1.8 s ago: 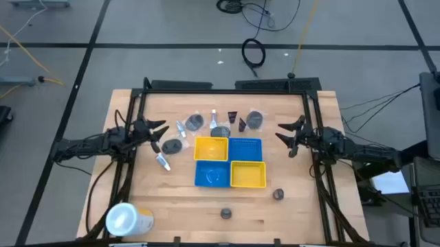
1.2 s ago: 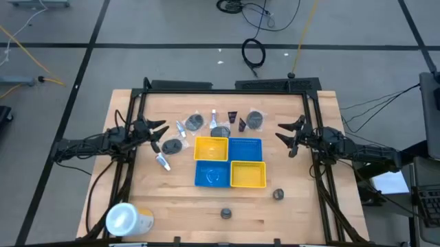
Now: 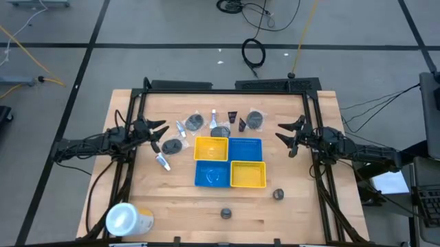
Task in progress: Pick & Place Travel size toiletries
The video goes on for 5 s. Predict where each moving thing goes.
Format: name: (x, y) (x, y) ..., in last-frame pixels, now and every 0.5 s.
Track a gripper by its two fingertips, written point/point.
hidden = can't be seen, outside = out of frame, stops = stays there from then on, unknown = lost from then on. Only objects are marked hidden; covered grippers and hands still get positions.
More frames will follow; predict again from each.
robot's right gripper: (275, 135)/(277, 128) (275, 135)/(277, 128) (280, 146)/(279, 137) (292, 175)/(285, 167) (286, 187)/(279, 180) (284, 194)/(278, 186) (284, 195)/(278, 187) (282, 196)/(277, 188) (280, 197)/(275, 189) stops

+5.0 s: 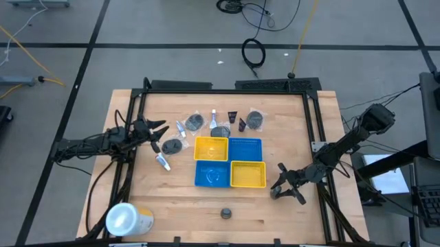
dark gray capped bottle: (276, 193) (276, 194) (274, 195) (264, 183) (250, 169) (235, 168) (226, 170) (220, 173) (215, 173) (210, 173) (210, 173)
robot's left gripper: (167, 122)/(170, 127) (167, 122)/(170, 127) (167, 121)/(169, 126) (170, 128)/(171, 132) (180, 135)/(180, 140) (194, 141)/(194, 146) (206, 143)/(206, 149) stops
robot's right gripper: (278, 196)/(275, 189) (278, 196)/(274, 190) (274, 202)/(270, 196) (265, 191)/(262, 183) (248, 171)/(246, 164) (231, 172)/(229, 165) (221, 176)/(219, 169) (220, 176)/(218, 168) (219, 175)/(217, 169) (230, 203)/(225, 195) (232, 213)/(224, 199)

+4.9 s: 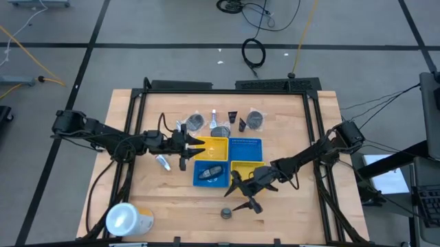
dark gray capped bottle: (226, 213) (226, 213) (226, 213) (226, 213) (226, 210) (222, 190) (219, 176) (219, 176) (217, 178) (214, 180) (211, 180)
robot's right gripper: (232, 211)/(224, 197) (231, 219)/(224, 206) (223, 224)/(217, 211) (223, 224)/(218, 215) (221, 219)/(217, 212) (214, 194)/(212, 187) (211, 182)/(210, 176) (212, 181)/(210, 175) (212, 182)/(210, 173) (211, 179)/(209, 169) (218, 151)/(220, 141)

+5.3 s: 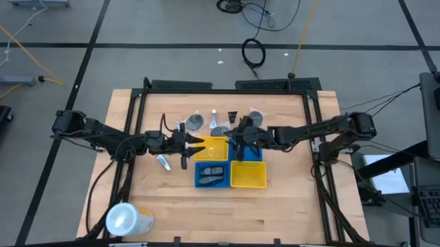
dark purple tube: (242, 125) (242, 125) (242, 125) (241, 126) (238, 129) (234, 132) (231, 136) (230, 138) (230, 138) (225, 139) (216, 141)
robot's left gripper: (206, 141)/(206, 147) (205, 139)/(206, 145) (205, 139)/(206, 145) (205, 139)/(206, 145) (205, 139)/(206, 145) (206, 136)/(208, 142) (223, 134)/(227, 146) (228, 133)/(233, 145) (229, 138)/(231, 143) (227, 141)/(228, 146) (206, 145)/(208, 149)
robot's right gripper: (225, 140)/(228, 132) (234, 126)/(237, 120) (238, 124)/(242, 119) (240, 124)/(243, 120) (242, 122)/(242, 122) (239, 123)/(239, 123) (236, 133)/(236, 133) (236, 135)/(236, 135) stops

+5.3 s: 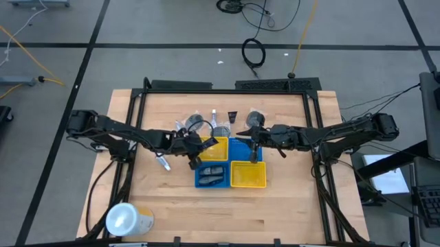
dark purple tube: (210, 143) (213, 145) (215, 145) (217, 145) (217, 147) stops
dark purple tube: (232, 117) (232, 117) (232, 117) (232, 117) (232, 117) (232, 117) (232, 117) (232, 117) (233, 118) (233, 116) (230, 126)
robot's left gripper: (201, 147)/(202, 150) (203, 149)/(204, 153) (204, 147)/(207, 153) (205, 147)/(208, 153) (208, 145)/(212, 153) (210, 144)/(213, 153) (210, 144)/(214, 153) (210, 144)/(214, 153) (210, 144)/(214, 153) (210, 143)/(214, 151) (215, 139)/(219, 148)
robot's right gripper: (236, 137)/(236, 134) (236, 137)/(236, 134) (236, 137)/(236, 134) (236, 137)/(236, 134) (237, 131)/(238, 128) (235, 118)/(239, 111) (232, 116)/(236, 108) (230, 117)/(233, 111) (232, 115)/(233, 113) (233, 113)/(233, 113) (233, 120)/(233, 120)

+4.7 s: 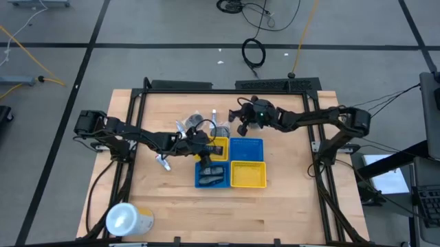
dark purple tube: (232, 115) (229, 132) (229, 147) (228, 147) (227, 146) (226, 146) (226, 146) (224, 145) (219, 142) (214, 139) (218, 148)
robot's left gripper: (211, 141)/(215, 149) (218, 138)/(221, 147) (224, 142)/(226, 152) (225, 145)/(226, 155) (227, 146)/(228, 156) (227, 144)/(229, 154) (227, 145)/(228, 150) (223, 148)/(224, 152) (209, 147)/(210, 151) (206, 144)/(208, 148) (205, 141)/(209, 150)
robot's right gripper: (233, 112)/(233, 112) (233, 128)/(233, 128) (234, 141)/(234, 141) (233, 142)/(233, 142) (233, 140)/(233, 140) (233, 140)/(233, 140) (233, 141)/(233, 141) (233, 143)/(233, 139) (234, 146)/(234, 139) stops

